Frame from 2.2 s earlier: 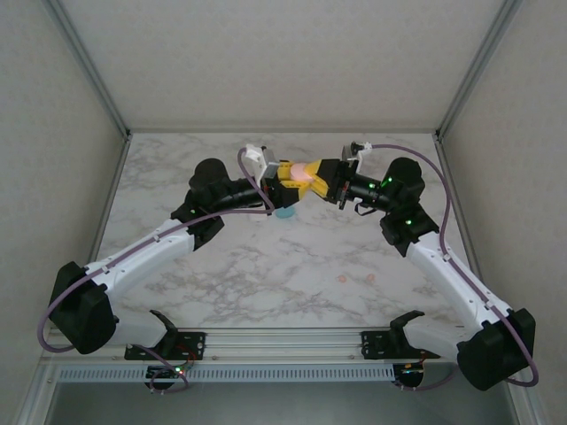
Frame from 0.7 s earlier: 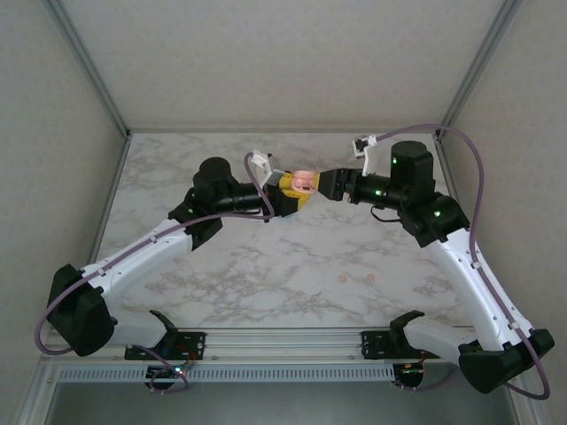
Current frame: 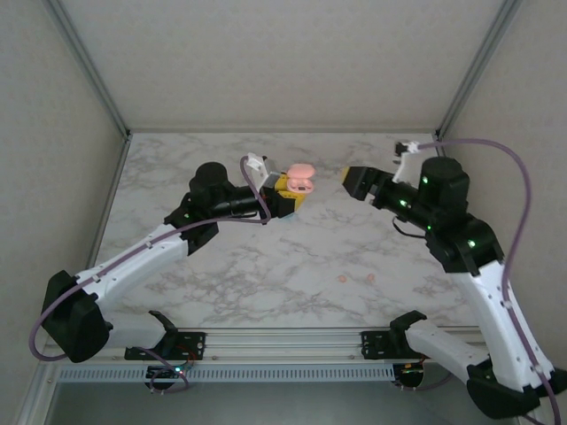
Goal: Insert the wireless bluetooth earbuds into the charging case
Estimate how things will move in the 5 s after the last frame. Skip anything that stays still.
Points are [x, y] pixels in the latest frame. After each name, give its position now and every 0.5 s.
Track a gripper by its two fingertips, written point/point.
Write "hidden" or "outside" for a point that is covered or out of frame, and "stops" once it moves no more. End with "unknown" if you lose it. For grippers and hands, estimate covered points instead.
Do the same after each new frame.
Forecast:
pink earbud: [371, 278] [371, 278] [371, 278] [371, 278] [371, 278] [371, 278] [371, 278] [371, 279] [367, 271] [359, 259] [344, 241]
robot's left gripper: [299, 182]/[303, 192] [293, 184]/[298, 194] [292, 184]/[297, 194] [292, 185]/[297, 194] [292, 185]/[297, 195] [293, 185]/[297, 195] [293, 186]/[297, 195] [294, 184]/[299, 194] [294, 184]/[299, 194] [294, 185]/[299, 195] [284, 176]/[289, 185]
robot's right gripper: [342, 172]/[360, 177] [373, 266]/[382, 273] [367, 275]/[377, 280] [363, 273]/[372, 276] [363, 272]/[372, 276] [365, 270]/[376, 275] [364, 275]/[372, 279] [364, 276]/[372, 279] [364, 277]/[371, 279] [363, 269]/[367, 271] [322, 221]/[324, 223]

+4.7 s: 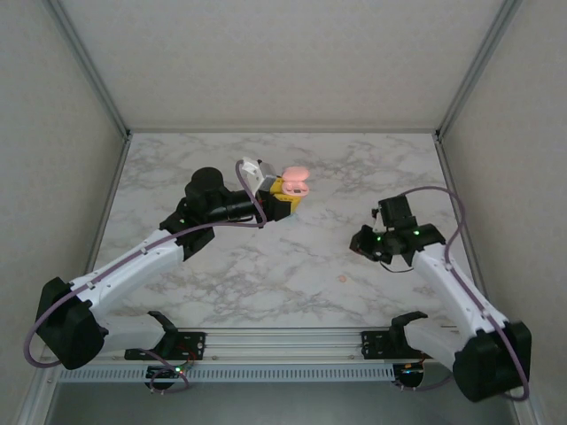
pink charging case: [296, 182] [290, 178] [284, 174] [285, 177] [286, 182] [287, 182] [287, 184] [291, 186] stops
pink earbud: [356, 254] [336, 232] [315, 209] [316, 201] [313, 199] [306, 197] [300, 198] [299, 196] stops
robot's left gripper: [294, 185]/[298, 194] [281, 174]/[287, 183] [283, 177]/[288, 186] [284, 180]/[289, 190] [284, 185]/[289, 195] [285, 186]/[289, 195] [284, 186]/[289, 196] [290, 188]/[294, 198] stops
robot's right gripper: [350, 247]/[354, 249] [317, 212]/[318, 214] [314, 204]/[314, 207] [314, 196]/[315, 199] [311, 194]/[311, 197] [303, 191]/[303, 195] [300, 192]/[300, 195] [296, 190]/[298, 193] [300, 190]/[301, 192] stops

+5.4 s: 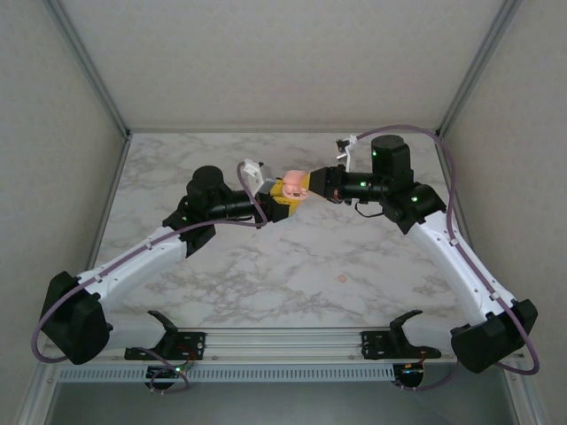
pink charging case: [295, 185] [296, 185] [297, 185] [295, 182] [288, 180] [283, 179] stops
pink earbud: [301, 191] [302, 191] [302, 191] [300, 189] [294, 186] [290, 186] stops
robot's left gripper: [295, 188]/[298, 198] [296, 189]/[300, 198] [296, 188]/[300, 198] [296, 186]/[300, 196] [284, 182]/[290, 192] stops
robot's right gripper: [301, 185]/[303, 187] [301, 186]/[305, 188] [302, 184]/[309, 188] [309, 185]/[316, 188] [349, 246]/[360, 251] [334, 277]/[346, 287] [329, 276]/[340, 288] [331, 268]/[341, 276] [332, 265]/[342, 272] [334, 269]/[344, 273] [336, 272]/[341, 274]

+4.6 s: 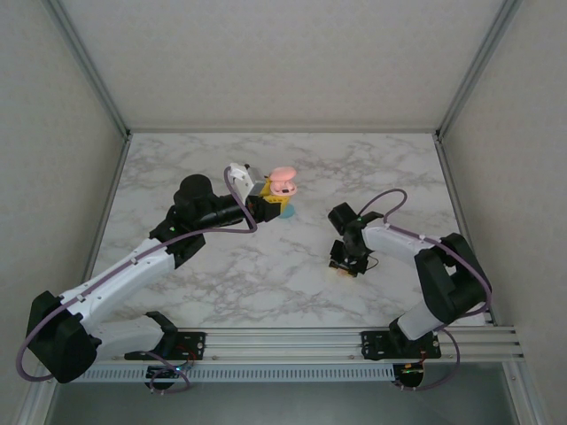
pink charging case: [283, 182] [283, 182] [285, 182] [289, 184] [293, 186] [295, 188] [296, 189] [297, 190] [297, 190] [299, 191] [301, 194]
pink earbud: [290, 188] [290, 188] [291, 188] hidden hidden hidden hidden hidden hidden hidden [307, 199]
pink earbud: [342, 273] [342, 274] hidden hidden hidden [290, 193] [290, 194] [290, 195] [291, 195] stops
robot's left gripper: [281, 184]/[287, 194] [281, 184]/[286, 193] [283, 184]/[289, 194] [292, 188]/[298, 197] [296, 190]/[301, 199] stops
robot's right gripper: [334, 270]/[343, 273] [337, 271]/[341, 273] [334, 217]/[338, 219] [304, 197]/[307, 198] [291, 190]/[294, 191] [288, 190]/[291, 192] [288, 189]/[291, 190] [287, 190]/[292, 192] [291, 190]/[300, 193] [305, 182]/[316, 184] [294, 165]/[308, 170]

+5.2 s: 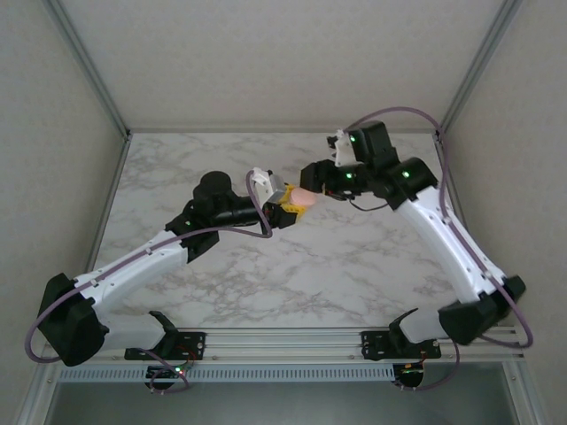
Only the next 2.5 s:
pink charging case: [303, 197] [310, 202] [303, 224] [294, 232] [285, 236] [285, 236]
robot's left gripper: [300, 193]/[304, 203] [308, 199]/[313, 207] [299, 228]/[306, 234] [280, 227]/[297, 239] [175, 181]/[209, 180] [158, 212]/[189, 207]
robot's right gripper: [298, 184]/[311, 188] [346, 210]/[364, 222] [362, 237]/[378, 252] [394, 213]/[419, 229] [373, 211]/[398, 214] [368, 208]/[397, 210]

